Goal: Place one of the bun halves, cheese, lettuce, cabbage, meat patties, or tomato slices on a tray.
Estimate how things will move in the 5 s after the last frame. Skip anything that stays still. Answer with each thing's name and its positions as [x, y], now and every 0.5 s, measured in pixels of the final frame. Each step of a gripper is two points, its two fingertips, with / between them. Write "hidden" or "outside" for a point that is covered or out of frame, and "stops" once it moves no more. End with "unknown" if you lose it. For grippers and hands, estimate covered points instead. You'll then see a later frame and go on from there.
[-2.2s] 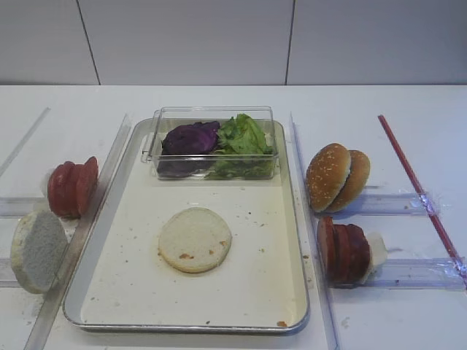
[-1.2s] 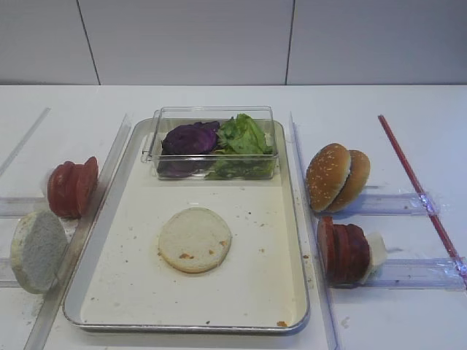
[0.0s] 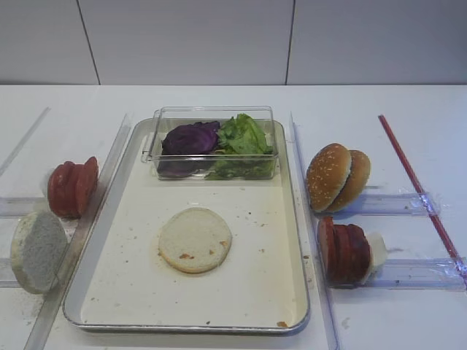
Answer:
robot's right gripper: outside outside outside outside outside outside [248, 35]/[276, 33] [230, 70]/[257, 68] [223, 104]/[248, 99] [224, 121]/[248, 115] [225, 127]/[249, 121]

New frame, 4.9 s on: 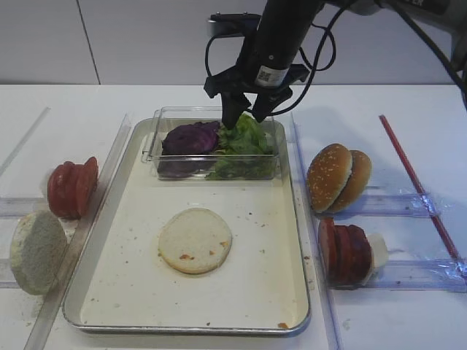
green lettuce leaf: [243, 136] [244, 136] [245, 137] [246, 138] [247, 139] [250, 140] [251, 140] [250, 135] [252, 119] [254, 100] [255, 78]
robot's right gripper: [225, 127]/[249, 121] [230, 127]/[253, 120] [224, 135]/[251, 127] [223, 143]/[250, 135] [228, 145]/[252, 136] [232, 151]/[253, 144] [240, 149]/[248, 147] [239, 128]/[242, 127] [238, 99]/[240, 98] [238, 89]/[241, 87] [249, 61]/[252, 59]

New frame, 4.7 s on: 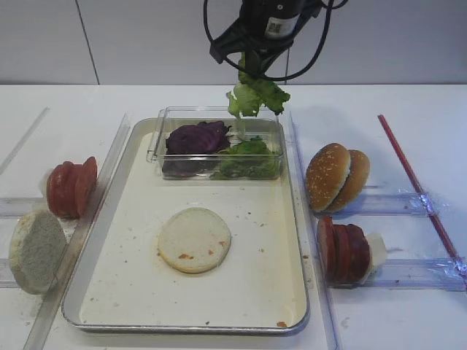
green lettuce leaf: [255, 91] [255, 68] [262, 101] [242, 164] [220, 184] [205, 202] [197, 217] [190, 230] [187, 233] [184, 237] [182, 239]
robot's right gripper: [245, 78]/[248, 76] [247, 47]/[250, 46] [262, 69]/[265, 68] [227, 146]/[230, 143] [201, 164]/[204, 162] [192, 193]/[195, 190] [184, 217]/[187, 214] [162, 229]/[176, 219] [158, 235]/[181, 219] [152, 180]/[176, 165] [183, 138]/[215, 123]

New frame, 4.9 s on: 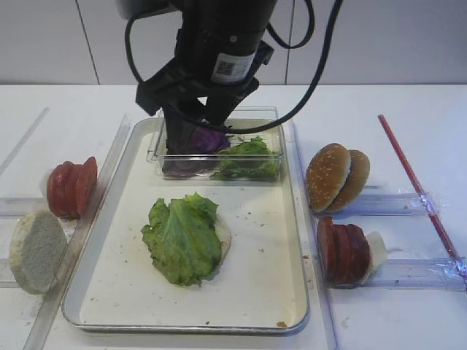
robot's right gripper: [169, 150]/[198, 134] [254, 92]/[285, 83] [352, 52]/[386, 48] [427, 70]/[464, 68] outside outside [372, 99]/outside outside stops

